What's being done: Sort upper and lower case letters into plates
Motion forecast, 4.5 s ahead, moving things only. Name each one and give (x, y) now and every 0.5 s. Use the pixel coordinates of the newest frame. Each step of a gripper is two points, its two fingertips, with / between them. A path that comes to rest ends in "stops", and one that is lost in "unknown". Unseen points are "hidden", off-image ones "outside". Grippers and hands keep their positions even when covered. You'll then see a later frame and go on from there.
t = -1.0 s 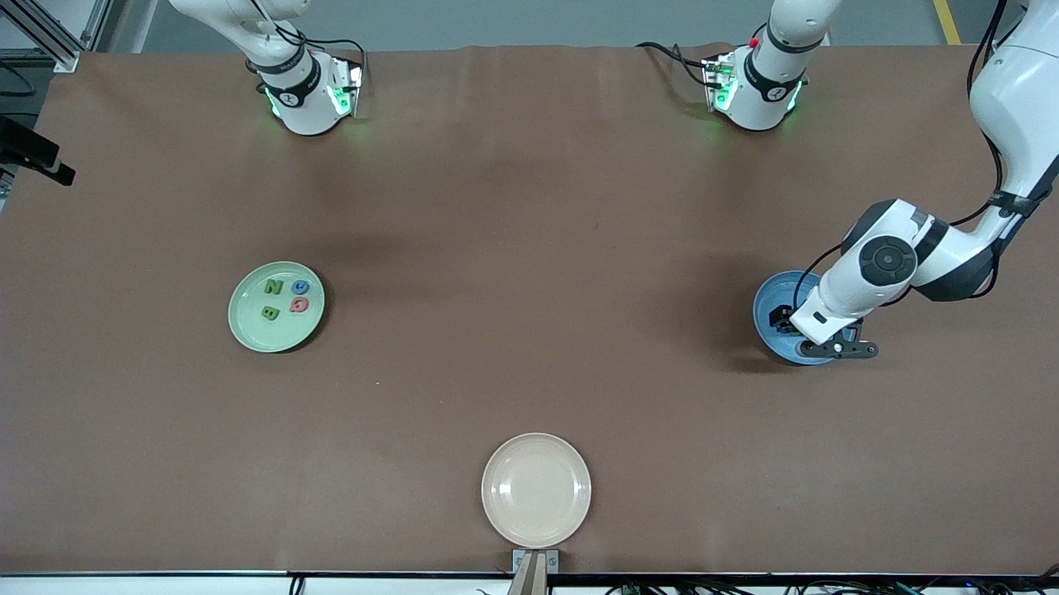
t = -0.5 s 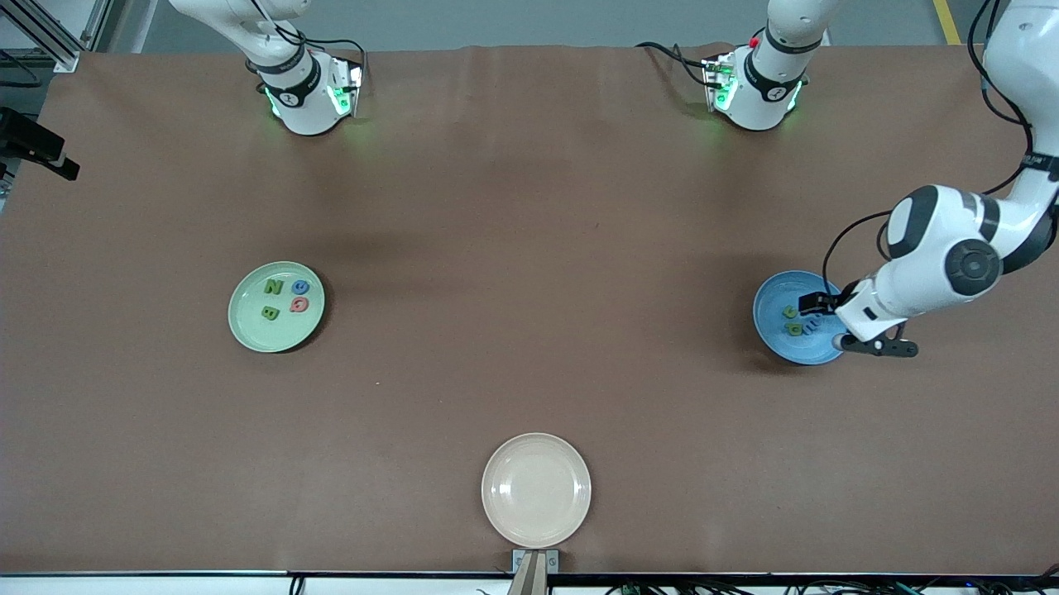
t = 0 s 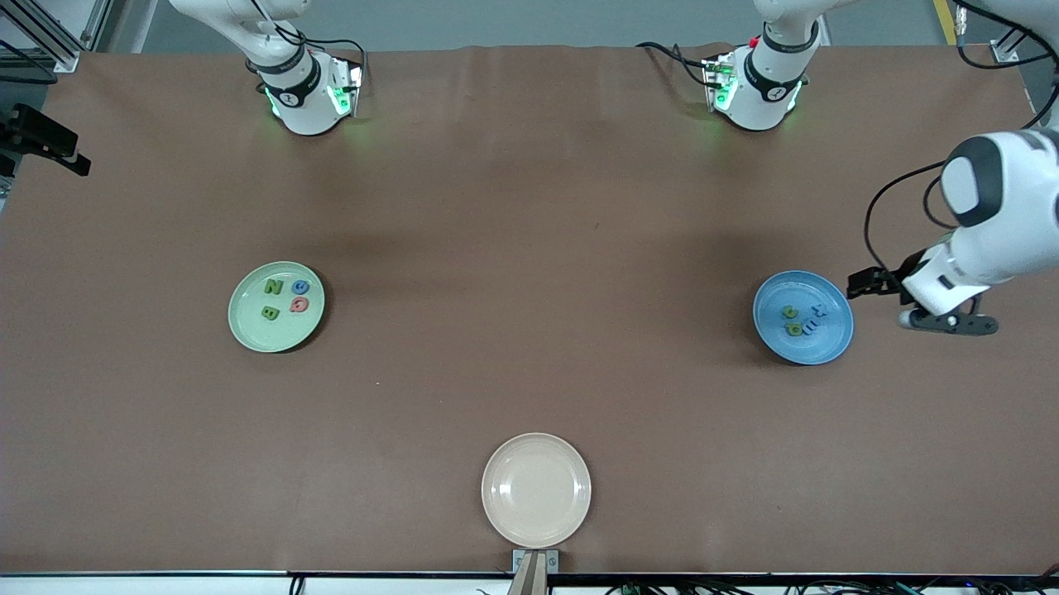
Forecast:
robot's left gripper: (849, 297)/(899, 301) (920, 275)/(974, 275) (935, 270)/(992, 270) (943, 263)/(1004, 264) (942, 260)/(1004, 260) (887, 247)/(950, 244) (925, 238)/(993, 234) (938, 224)/(1009, 221) (935, 218)/(1007, 216) (929, 221)/(1000, 219)

